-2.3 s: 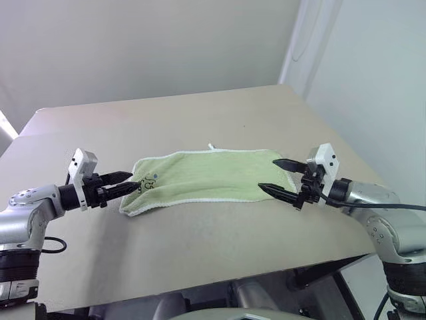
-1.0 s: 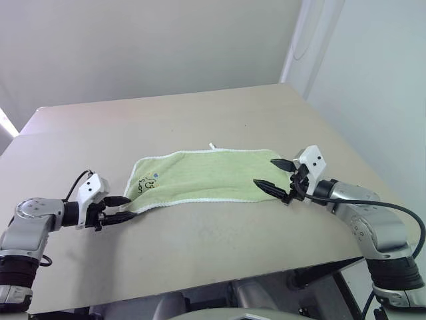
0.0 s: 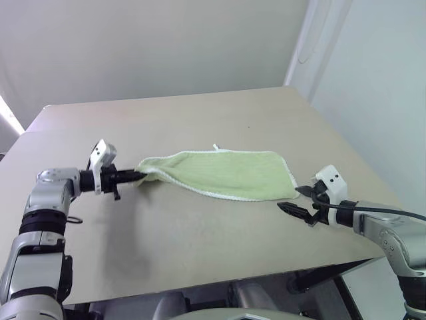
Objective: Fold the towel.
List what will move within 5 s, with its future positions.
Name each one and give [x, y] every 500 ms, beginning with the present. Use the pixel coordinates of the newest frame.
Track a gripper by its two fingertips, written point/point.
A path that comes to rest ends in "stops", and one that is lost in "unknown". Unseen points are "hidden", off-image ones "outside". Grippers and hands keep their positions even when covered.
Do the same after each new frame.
light green towel with white trim: [222, 175] [223, 174] [221, 175] [216, 164] [209, 134] [196, 111] [192, 171] [192, 194] [193, 196] [193, 194] [192, 192]
left gripper: [146, 174]/[147, 175] [151, 168]/[152, 170] [152, 172]/[154, 173] [150, 159]/[151, 160] [140, 118]/[142, 118] [118, 89]/[120, 90] [107, 176]/[109, 178] [104, 195]/[106, 197] [114, 183]/[116, 185] [117, 175]/[127, 183] [114, 165]/[131, 173]
right gripper: [295, 189]/[277, 203] [298, 192]/[279, 205] [283, 200]/[277, 203] [282, 163]/[280, 163] [283, 119]/[282, 118] [282, 111]/[280, 110] [279, 181]/[277, 180] [277, 209]/[276, 207] [271, 200]/[269, 198] [267, 190]/[265, 189] [265, 185]/[261, 181]

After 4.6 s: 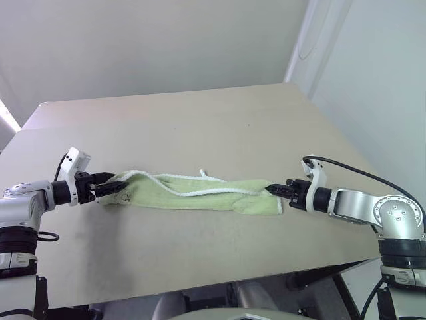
left gripper: [116, 175]/[129, 183] [113, 163]/[131, 171] [111, 155]/[130, 164] [123, 160]/[136, 178] [150, 180]/[160, 201] [157, 180]/[165, 201] [158, 179]/[167, 200] [158, 175]/[168, 195] [158, 174]/[168, 193] stops
right gripper: [267, 189]/[265, 188] [265, 184]/[260, 179] [273, 163]/[267, 157] [273, 175]/[268, 170] [274, 206]/[268, 199] [270, 215]/[264, 205] [275, 213]/[267, 197] [273, 205]/[268, 198] [260, 199]/[257, 196] [242, 193]/[239, 191] [223, 187]/[221, 186]

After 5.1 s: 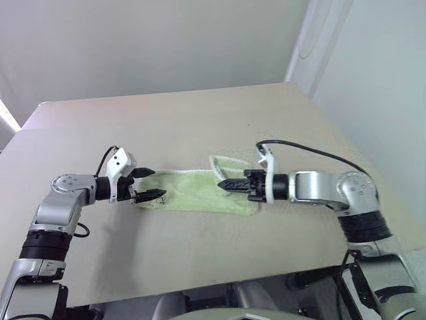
light green towel with white trim: [198, 190] [198, 191] [195, 191] [195, 191] [195, 191] [195, 191] [195, 191] [193, 191] [183, 191] [193, 189] [203, 191]
left gripper: [156, 172]/[166, 191] [154, 172]/[166, 191] [150, 171]/[163, 188] [130, 183]/[145, 193] [129, 188]/[144, 183] [126, 197]/[140, 185] [135, 195]/[146, 185] [144, 195]/[146, 193] [133, 189]/[135, 189] [164, 170]/[167, 169] [208, 180]/[210, 183]
right gripper: [219, 186]/[217, 185] [216, 195]/[214, 193] [222, 153]/[206, 159] [230, 173]/[213, 185] [230, 170]/[215, 182] [225, 165]/[209, 179] [227, 167]/[215, 189] [234, 166]/[221, 188] [235, 175]/[224, 196] [235, 180]/[226, 205] [241, 179]/[231, 204]

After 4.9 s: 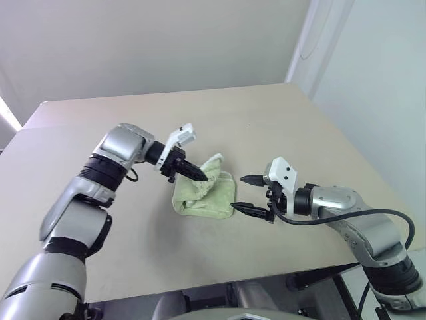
light green towel with white trim: [203, 191] [205, 193] [205, 194] [205, 194] [205, 194] [205, 194] [205, 194] [205, 194] [206, 190] [212, 173] [268, 143]
left gripper: [206, 179]/[208, 179] [216, 185]/[218, 195] [203, 152]/[206, 169] [200, 167]/[203, 187] [193, 174]/[195, 194] [184, 175]/[186, 195] [167, 170]/[171, 192] [151, 180]/[158, 201] [150, 173]/[158, 194] [157, 169]/[164, 190] [167, 169]/[174, 189]
right gripper: [240, 179]/[230, 204] [247, 181]/[235, 206] [237, 158]/[223, 180] [219, 176]/[206, 195] [217, 182]/[207, 203] [220, 182]/[211, 206] [212, 191]/[208, 217] [210, 193]/[209, 219] [208, 190]/[208, 210] [222, 171]/[220, 176] [276, 143]/[274, 144]

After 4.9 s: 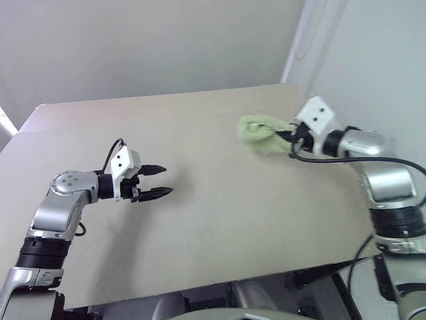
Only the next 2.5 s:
light green towel with white trim: [268, 134] [271, 180] stops
left gripper: [167, 169]/[174, 189] [169, 169]/[176, 189] [170, 170]/[176, 190] [171, 168]/[177, 188] [170, 163]/[177, 183] [163, 155]/[170, 173]
right gripper: [278, 132]/[276, 133] [272, 187]/[267, 191] [276, 160]/[268, 169] [272, 156]/[262, 165] [266, 165]/[257, 172] [272, 159]/[259, 179]

